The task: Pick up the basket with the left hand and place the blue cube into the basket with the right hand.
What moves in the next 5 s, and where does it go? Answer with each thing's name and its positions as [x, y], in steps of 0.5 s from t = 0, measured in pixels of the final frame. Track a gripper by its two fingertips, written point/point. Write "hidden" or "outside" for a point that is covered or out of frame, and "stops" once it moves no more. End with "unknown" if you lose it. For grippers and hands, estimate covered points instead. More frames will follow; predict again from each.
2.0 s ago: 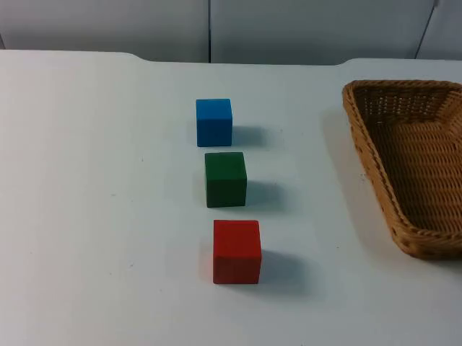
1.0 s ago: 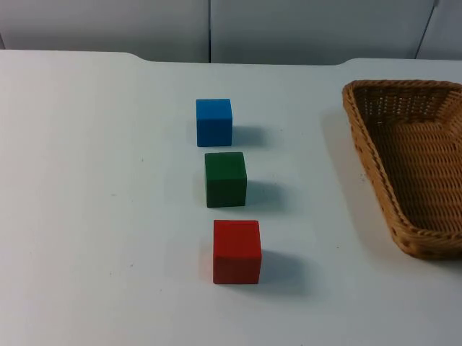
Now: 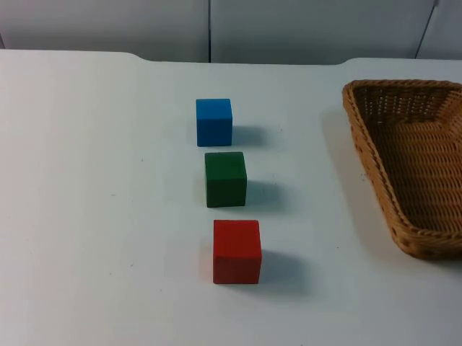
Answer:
wicker basket: [435, 166] [435, 166] [435, 166] [435, 166] [435, 166] [435, 166] [435, 166] [446, 186] [421, 108] [396, 30] [264, 42]
robot's left gripper: outside outside [298, 25]/[369, 13] [337, 106]/[404, 105] [349, 142]/[413, 142] [356, 165]/[420, 168] [366, 178]/[410, 178] [390, 175]/[398, 174] [349, 98]/[358, 95] outside [216, 21]/[224, 18]

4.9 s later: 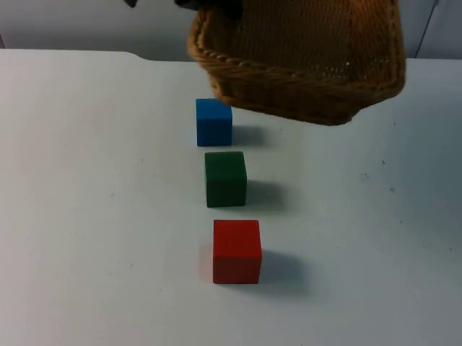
wicker basket: [302, 35] [115, 72] [36, 121] [30, 121] [26, 119] [26, 118] [28, 119] stops
robot's left gripper: [240, 12]/[248, 8] [56, 49]/[64, 45] outside outside stops
robot's right gripper: outside outside outside outside outside outside outside [180, 91]/[243, 91] [190, 82]/[248, 89] [186, 115]/[241, 121] [188, 118]/[234, 124]

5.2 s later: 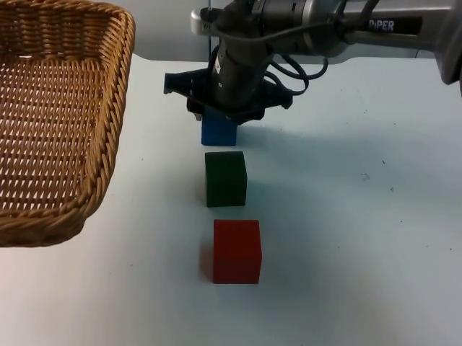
wicker basket: [30, 120] [29, 119] [28, 118] [27, 117] [27, 117] [27, 118] [27, 119] [25, 119] [25, 128] [32, 149] [41, 166]
blue cube: [219, 122] [228, 35] hidden [59, 0] [43, 54] [34, 90] [39, 89] [39, 88] [40, 99] [52, 123] [65, 141]
robot's right gripper: [201, 119]/[233, 122] [208, 85]/[241, 88] outside outside outside/[27, 35] [1, 85]/[45, 73] outside/[61, 65] outside outside outside [358, 87]/[424, 19]

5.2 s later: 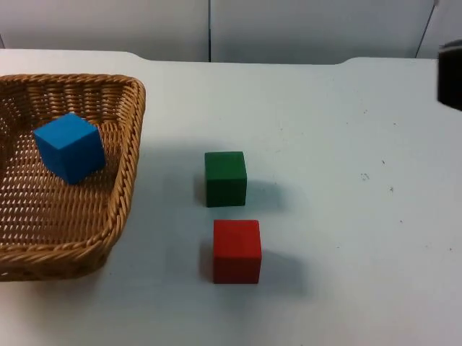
wicker basket: [45, 173] [38, 163] [34, 164] [42, 178] [51, 192] stops
blue cube: [70, 148] [65, 140] [61, 143] [68, 156] [75, 169] stops
robot's left gripper: outside outside outside outside outside outside/[8, 179] outside outside stops
robot's right gripper: [453, 73]/outside outside outside outside outside outside outside outside outside outside outside

